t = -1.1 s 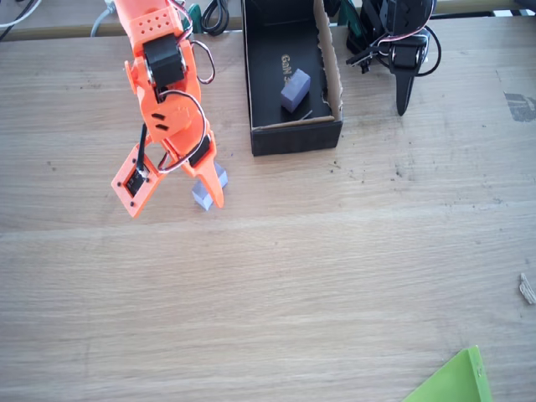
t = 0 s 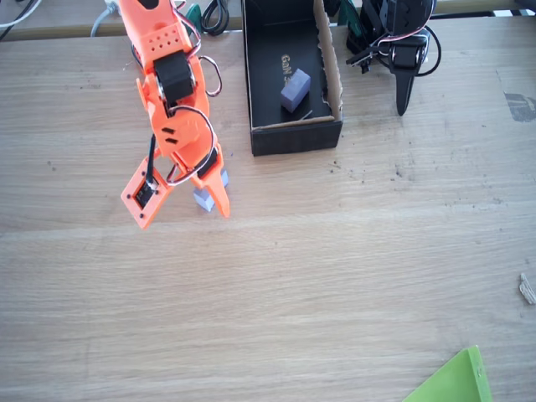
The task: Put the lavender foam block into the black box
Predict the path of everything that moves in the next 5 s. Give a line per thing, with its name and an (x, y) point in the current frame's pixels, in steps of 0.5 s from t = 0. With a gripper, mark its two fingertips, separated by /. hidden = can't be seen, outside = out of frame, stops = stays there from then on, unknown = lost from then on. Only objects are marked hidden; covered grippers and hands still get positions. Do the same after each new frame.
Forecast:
lavender foam block: (211, 188) (211, 188) (211, 189) (212, 190) (213, 191) (218, 162) (224, 125) (272, 66) (288, 57) (273, 83) (261, 95)
left gripper: (227, 217)/(205, 188) (222, 207)/(202, 182) (219, 202)/(202, 181) (217, 201)/(204, 184) (216, 200)/(206, 188) (220, 170)/(208, 157) (227, 133)/(211, 118) (279, 69)/(262, 64) (318, 28)/(287, 36) (309, 33)/(281, 41) (233, 70)/(223, 71)

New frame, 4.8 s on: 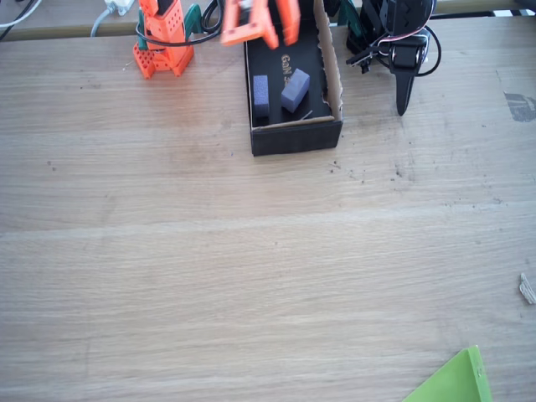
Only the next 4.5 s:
left gripper: (291, 44)/(274, 48) (147, 110)/(146, 105) (164, 206)/(163, 199) (159, 178)/(159, 172) (157, 155)/(156, 150) (157, 141)/(157, 137) (157, 128)/(157, 124) (160, 124)/(160, 121) stops

